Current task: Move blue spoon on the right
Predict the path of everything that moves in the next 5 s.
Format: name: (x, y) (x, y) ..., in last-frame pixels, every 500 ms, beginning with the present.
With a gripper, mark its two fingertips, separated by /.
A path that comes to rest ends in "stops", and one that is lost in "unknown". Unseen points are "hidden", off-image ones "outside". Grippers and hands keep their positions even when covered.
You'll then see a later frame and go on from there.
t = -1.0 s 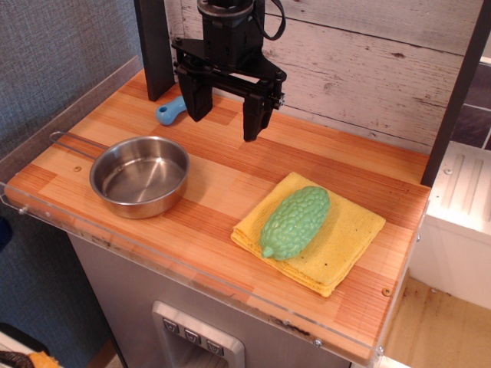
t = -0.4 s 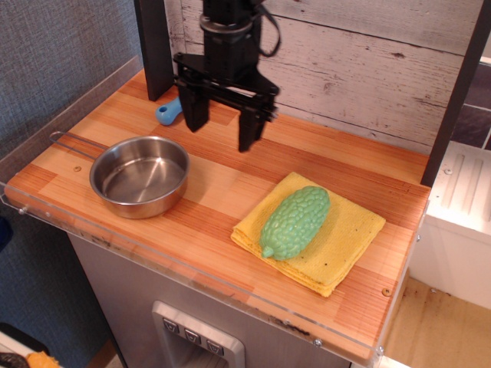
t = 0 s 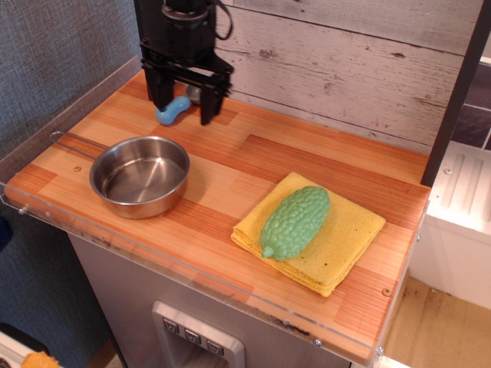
blue-handled gray spoon: (183, 103) (187, 105) (191, 107) (199, 102) (243, 74) (341, 119) (407, 173) (376, 168) (374, 176) stops
black robot gripper: (162, 110)/(205, 124) (168, 114)/(203, 127) (173, 118)/(202, 129) (187, 117)/(206, 123) (231, 90)/(256, 94) (325, 140)/(354, 144) (386, 192)/(417, 202) (357, 188)/(386, 196) (352, 195)/(386, 204) (339, 156)/(399, 174) (286, 112)/(358, 130)

